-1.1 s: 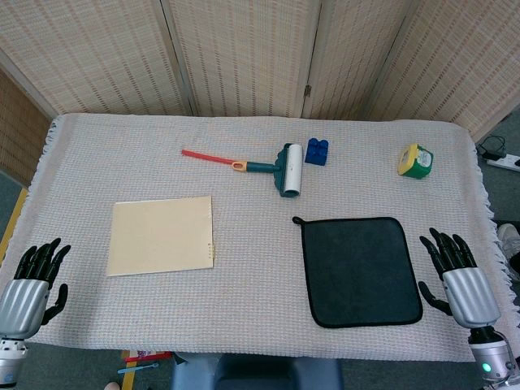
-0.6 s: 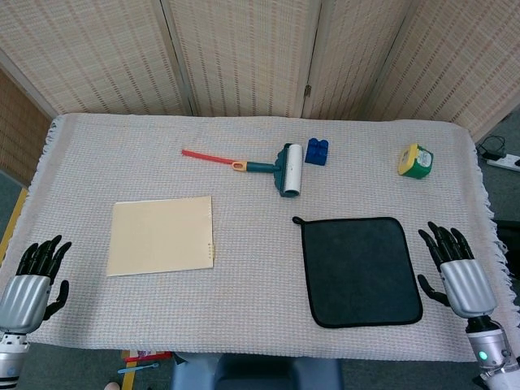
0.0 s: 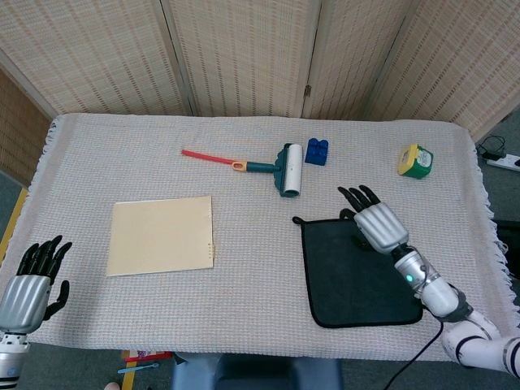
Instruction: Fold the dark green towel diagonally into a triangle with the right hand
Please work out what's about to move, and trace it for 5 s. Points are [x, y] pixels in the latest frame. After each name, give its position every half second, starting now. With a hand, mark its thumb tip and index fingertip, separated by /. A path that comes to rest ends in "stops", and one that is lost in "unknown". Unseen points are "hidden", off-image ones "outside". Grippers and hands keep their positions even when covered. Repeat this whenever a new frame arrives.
dark green and yellow towel: [360, 272] [360, 272] [360, 272] [360, 272] [360, 272] [361, 273] [362, 275] [368, 281] [374, 286] [379, 288] [381, 288]
left robot hand: [66, 282]/[71, 243] [63, 281]/[67, 242] [58, 279]/[62, 240] [55, 277]/[58, 238] [55, 276]/[57, 237] [55, 276]/[58, 238] [58, 278]/[63, 240] [67, 282]/[73, 244] [71, 284]/[77, 246] stops
right robot hand: [341, 215]/[339, 188] [313, 216]/[308, 191] [301, 218]/[296, 194] [295, 218]/[291, 198] [297, 219]/[294, 204] [303, 221]/[299, 210] [314, 232]/[310, 221] [362, 270]/[357, 260] [388, 293]/[383, 283] [403, 306]/[399, 295] [413, 311]/[408, 300]

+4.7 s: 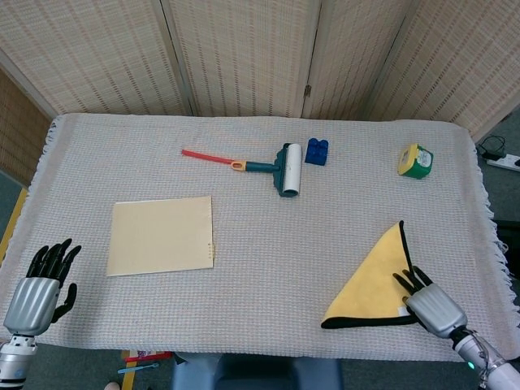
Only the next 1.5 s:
right robot hand: [409, 310]/[404, 299] [415, 311]/[410, 301] [427, 323]/[401, 288] [422, 307]/[408, 262]

